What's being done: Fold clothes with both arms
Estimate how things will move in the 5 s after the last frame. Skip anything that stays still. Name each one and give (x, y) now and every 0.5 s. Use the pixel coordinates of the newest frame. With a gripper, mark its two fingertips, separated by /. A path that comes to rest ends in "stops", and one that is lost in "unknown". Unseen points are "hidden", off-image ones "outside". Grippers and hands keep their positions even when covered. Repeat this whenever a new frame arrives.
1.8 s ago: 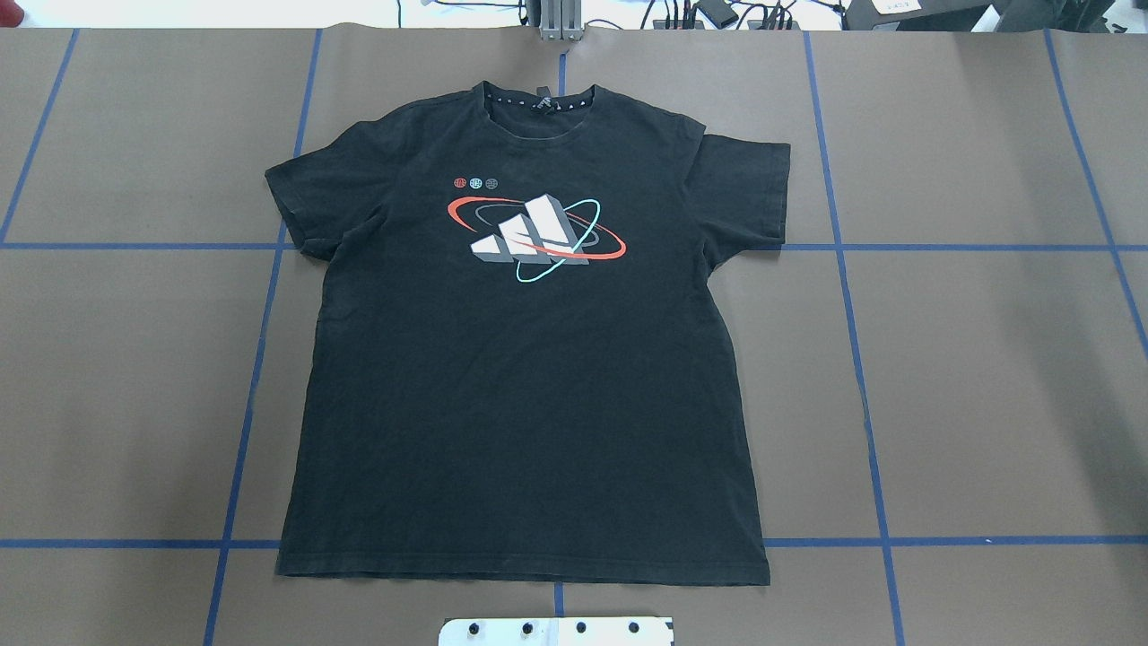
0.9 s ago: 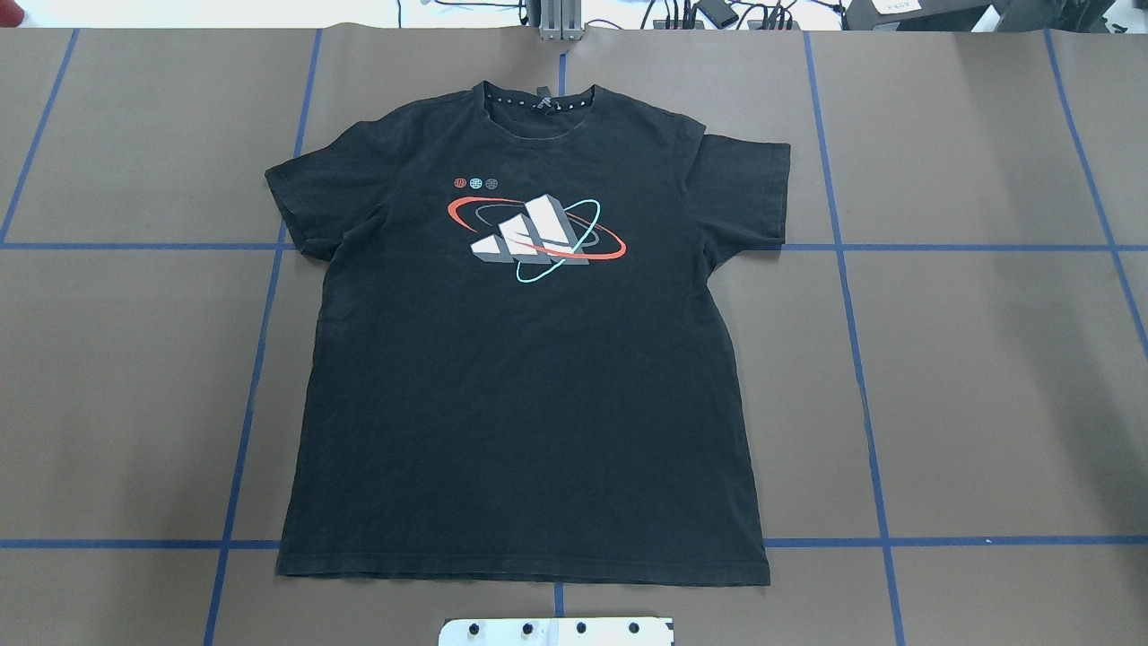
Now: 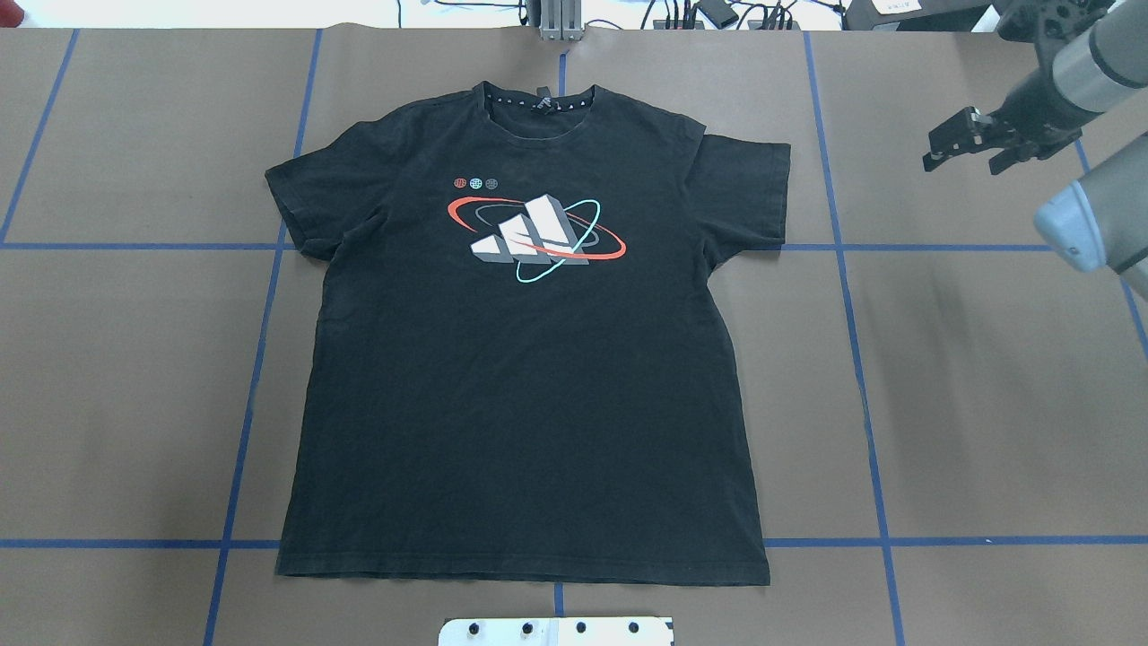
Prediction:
robot's right gripper: (926, 167)/(988, 169) (848, 129)/(908, 129) (785, 110)/(840, 113) (775, 124)/(814, 128) (771, 134)/(805, 138) (775, 140)/(806, 143) (774, 142)/(800, 144) (772, 146)/(794, 148) (777, 140)/(778, 140) (736, 138)/(737, 138) (650, 165)/(651, 166)

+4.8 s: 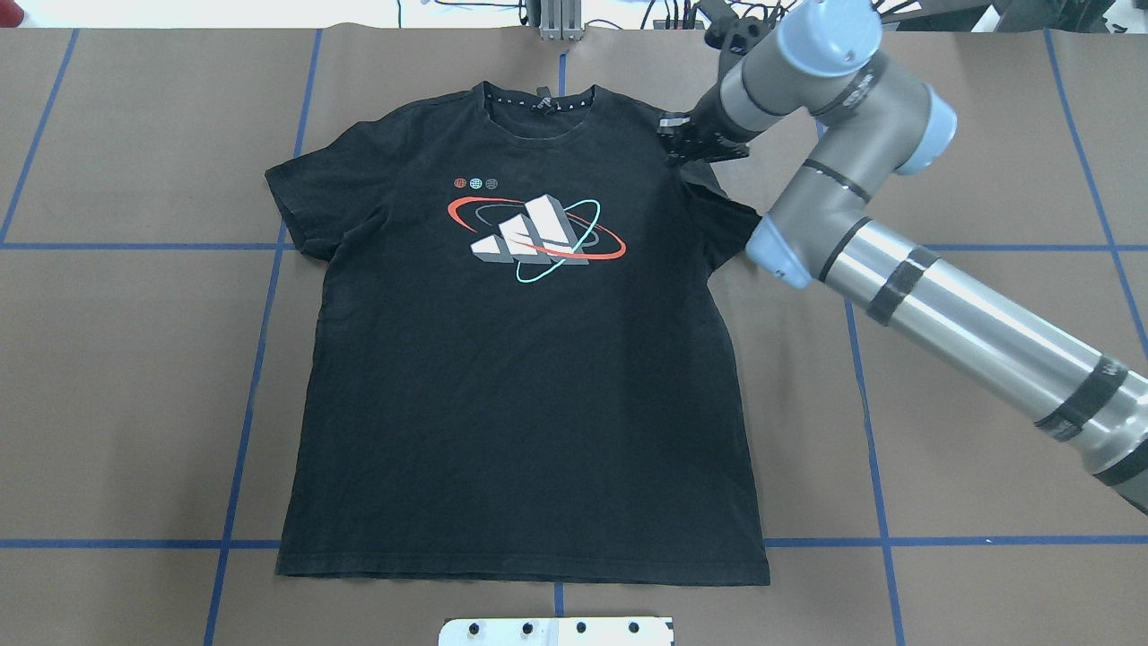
robot's left gripper: outside outside outside outside outside (48, 166)/(98, 184) (173, 146)/(208, 165) (229, 157)/(253, 171) (245, 154)/(265, 165) (256, 164)/(275, 174) (259, 162)/(278, 173)
robot's right gripper: (673, 161)/(674, 161) (621, 162)/(622, 162) (600, 159)/(601, 159) (592, 159)/(593, 159) (568, 156)/(595, 163) (525, 166)/(587, 186) (579, 212)/(644, 233) (609, 236)/(674, 256) (611, 239)/(676, 259) (613, 239)/(678, 259) (645, 254)/(709, 273)

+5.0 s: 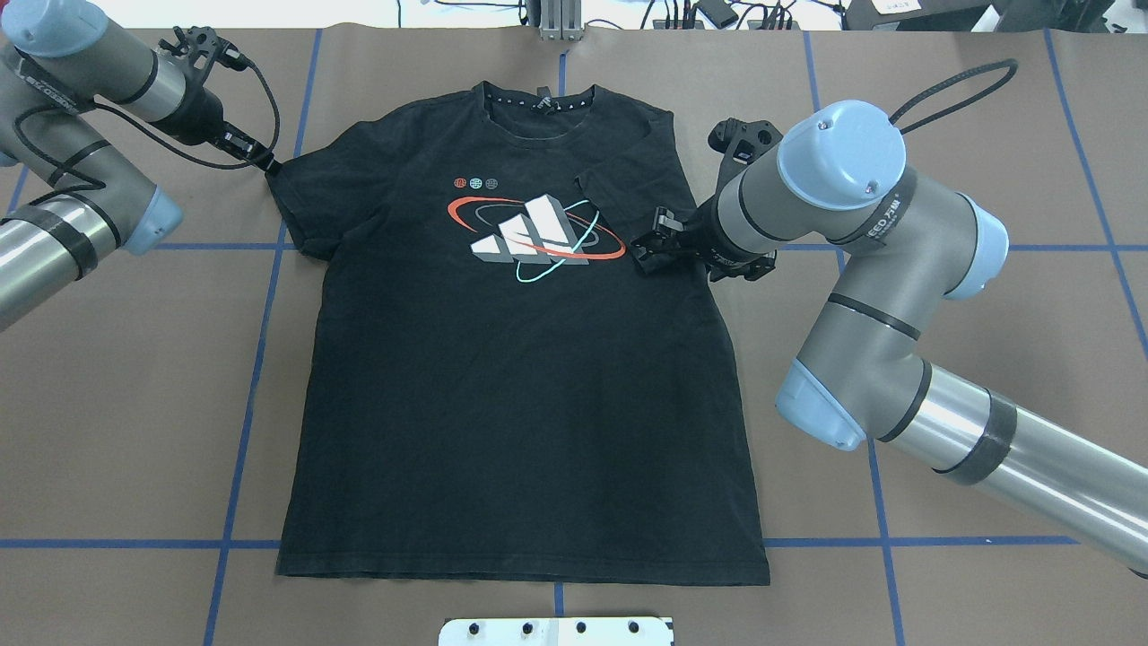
robot's left gripper: (259, 163)/(277, 173) (264, 167)/(281, 176) (266, 172)/(277, 178) (275, 168)/(276, 168) (297, 155)/(297, 155) (394, 169)/(394, 169) (425, 157)/(425, 157) (424, 150)/(437, 150) (407, 155)/(455, 148) (353, 214)/(403, 199) (349, 223)/(399, 205)
robot's right gripper: (644, 254)/(709, 273) (649, 256)/(714, 275) (649, 257)/(714, 276) (648, 257)/(713, 276) (648, 256)/(713, 275) (652, 257)/(717, 276) (653, 259)/(718, 278) (653, 259)/(718, 278) (672, 283)/(736, 308) (700, 410)/(757, 453) (725, 516)/(785, 558)

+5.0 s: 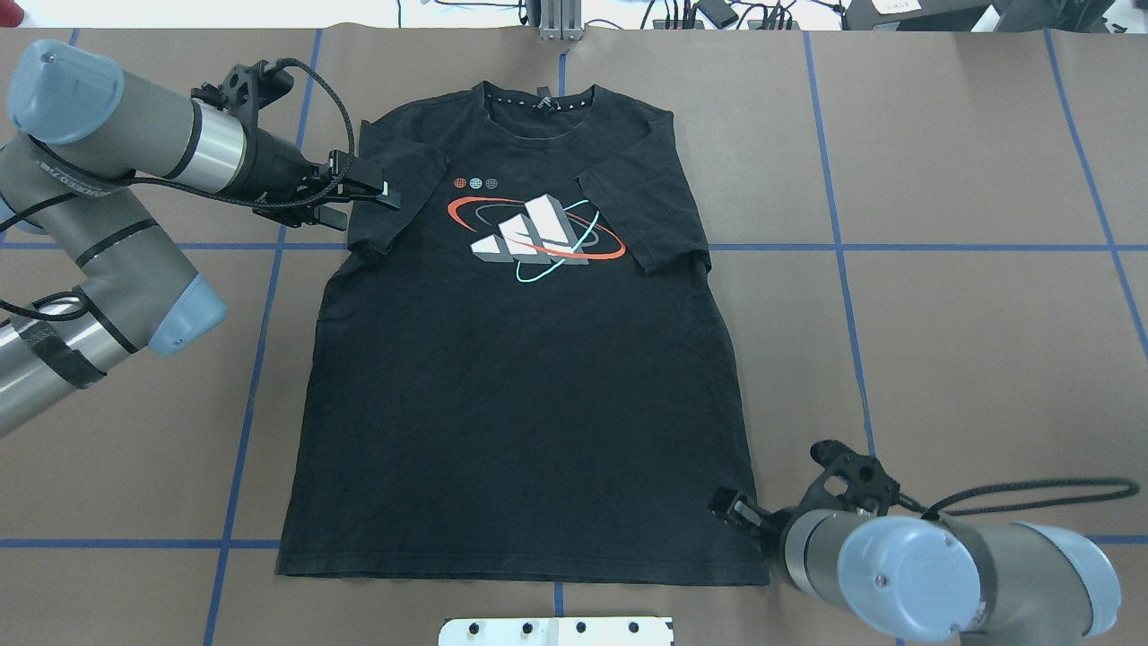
robot's left gripper: (349, 223)/(399, 205) (349, 228)/(399, 210) (355, 233)/(405, 216) (356, 235)/(406, 218) (353, 237)/(403, 220) (340, 246)/(389, 229) (282, 350)/(332, 325) (283, 505)/(342, 470) (274, 549)/(333, 518) (268, 556)/(322, 529) (258, 569)/(310, 543)
robot's right gripper: (725, 512)/(785, 554) (744, 554)/(801, 591) (744, 561)/(796, 595) (744, 566)/(793, 598) (757, 570)/(773, 582) (767, 574)/(767, 575) (776, 585)/(777, 586) (776, 595)/(776, 596) stops

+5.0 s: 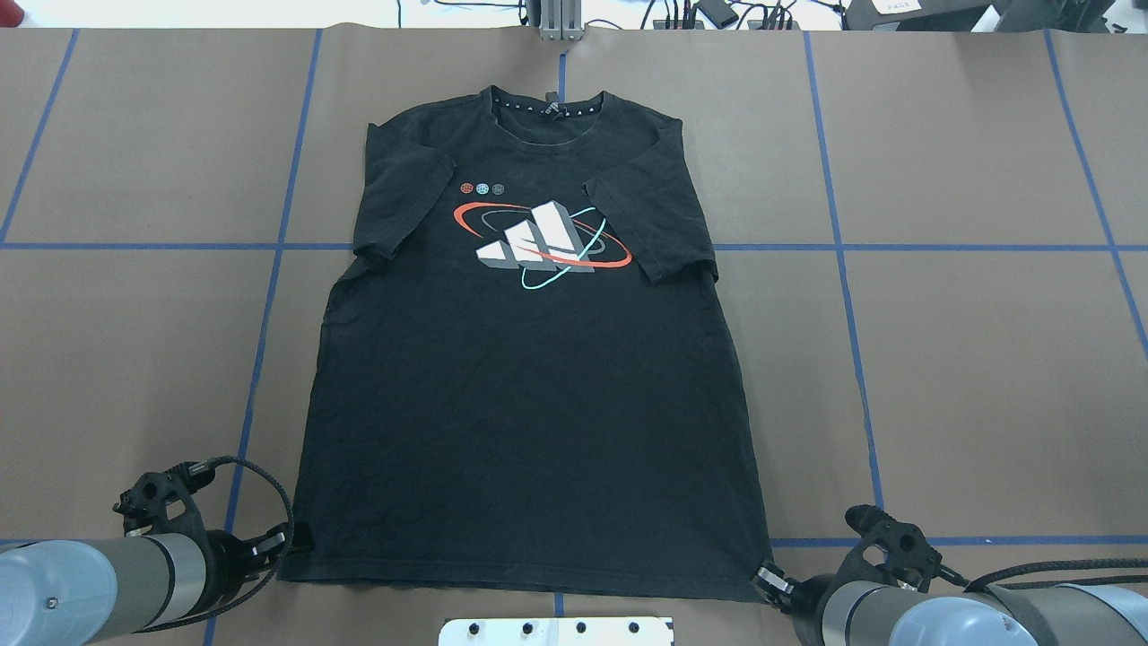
black printed T-shirt: (529, 353) (529, 353) (529, 356) (529, 359) (543, 383) (558, 395) (568, 332) (561, 292) (552, 271) (548, 261) (545, 255)
robot's left gripper: (258, 568)/(310, 542) (267, 589)/(312, 565) (284, 579)/(295, 573) (275, 578)/(276, 577) (286, 607)/(287, 606) (293, 581)/(294, 580) (344, 414)/(345, 413) (346, 258)/(347, 257) (327, 177)/(328, 176) (346, 159)/(347, 158) (345, 149)/(346, 148)
robot's right gripper: (775, 597)/(775, 597) (773, 598)/(773, 598) (774, 597)/(774, 597) (777, 598)/(777, 598) (812, 637)/(812, 638) (852, 603)/(853, 603) (850, 417)/(851, 417) (804, 268)/(804, 268) (795, 203)/(795, 203) (759, 177)/(759, 177) (749, 179)/(749, 179)

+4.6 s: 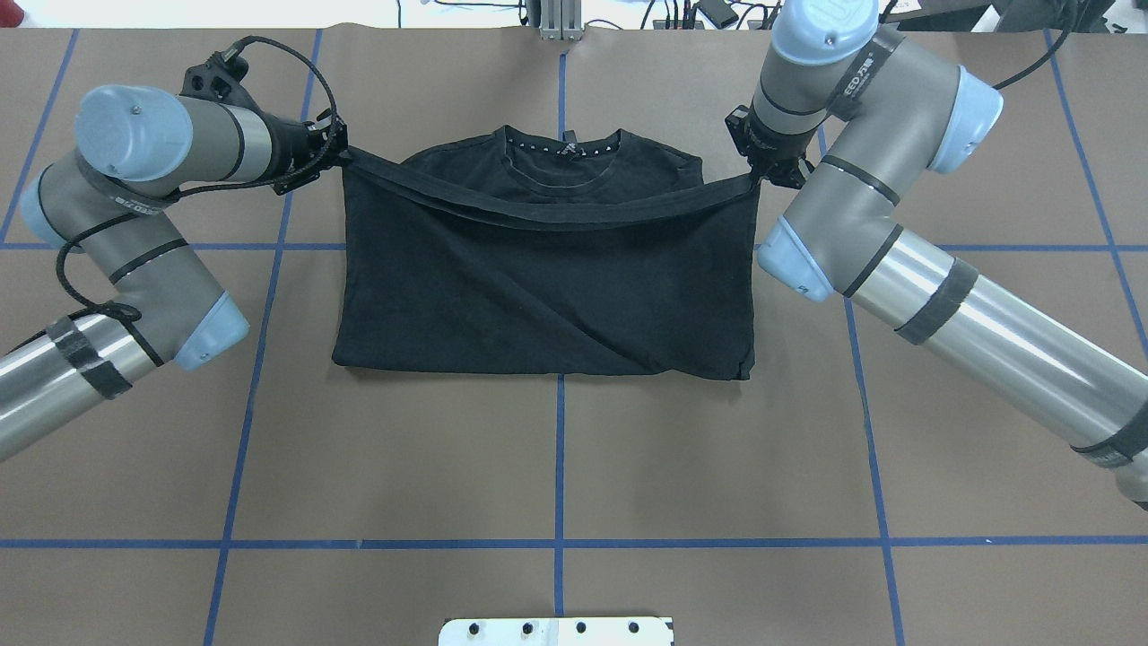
robot's left gripper: (347, 158)/(347, 157) (344, 149)/(345, 147) (307, 146)/(332, 126) (302, 137)/(330, 114) (304, 131)/(332, 108) (291, 134)/(320, 108) (290, 133)/(318, 107) stops
robot's right gripper: (756, 178)/(757, 178) (750, 178)/(751, 178) (721, 143)/(748, 169) (707, 203)/(752, 251) (725, 281)/(773, 331) (708, 319)/(752, 372) (708, 345)/(744, 386) (728, 367)/(731, 371) (743, 372)/(743, 372) (738, 359)/(745, 367) (727, 347)/(758, 383)

